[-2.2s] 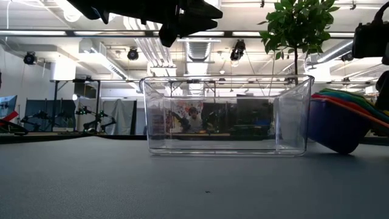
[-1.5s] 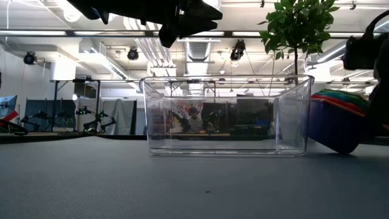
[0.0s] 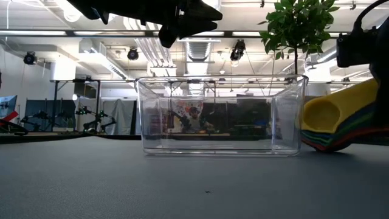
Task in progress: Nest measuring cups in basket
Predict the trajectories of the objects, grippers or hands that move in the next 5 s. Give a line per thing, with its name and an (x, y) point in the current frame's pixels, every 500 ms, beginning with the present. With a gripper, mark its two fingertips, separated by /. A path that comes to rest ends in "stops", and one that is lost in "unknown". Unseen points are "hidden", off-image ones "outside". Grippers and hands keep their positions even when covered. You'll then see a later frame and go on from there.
stack of colorful measuring cups: (344, 117) (345, 107) (346, 115) (348, 123) (349, 127) (349, 127) (345, 126) (335, 114) (310, 72) (271, 68) (228, 74)
robot's left gripper: (216, 25)/(220, 17) (216, 25)/(220, 17) (216, 25)/(220, 17) (216, 25)/(220, 17) (216, 25)/(220, 17) (216, 25)/(220, 17) (216, 25)/(220, 17) (212, 18)/(216, 10) outside outside outside
robot's right gripper: (375, 123)/(374, 126) (380, 107)/(380, 109) (379, 107)/(380, 110) outside (372, 93)/(378, 104) (380, 123)/(387, 121) (378, 127)/(382, 125) (370, 113)/(371, 113) (342, 69)/(344, 70) (292, 28)/(293, 34) (250, 60)/(250, 62)

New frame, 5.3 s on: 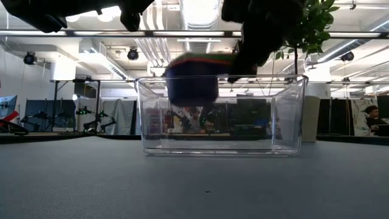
stack of colorful measuring cups: (202, 78) (203, 108) (210, 120) (216, 121) (219, 121) (215, 122) (208, 123) stops
robot's left gripper: outside outside outside outside outside outside outside outside (130, 4)/(130, 4) (108, 28)/(108, 28) (95, 24)/(95, 24)
robot's right gripper: (232, 73)/(231, 76) (231, 102)/(230, 103) (231, 108)/(231, 111) (233, 69)/(231, 79) (229, 81)/(228, 82) (213, 105)/(213, 105) (205, 89)/(205, 89) (217, 56)/(217, 56) (279, 2)/(279, 2) (307, 5)/(306, 5) (319, 3)/(319, 3)

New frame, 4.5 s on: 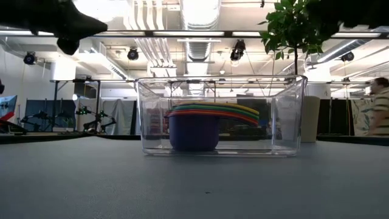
robot's left gripper: (108, 28)/(108, 28) (95, 24)/(95, 24) (99, 49)/(99, 49) (97, 53)/(97, 53) (97, 57)/(97, 57) (97, 57)/(97, 57) (97, 57)/(97, 57) (97, 57)/(97, 57) (98, 56)/(98, 56) (98, 56)/(98, 56) (98, 53)/(98, 53)
robot's right gripper: (307, 5)/(306, 5) (319, 3)/(319, 3) (316, 33)/(316, 33) (303, 64)/(303, 64) stops

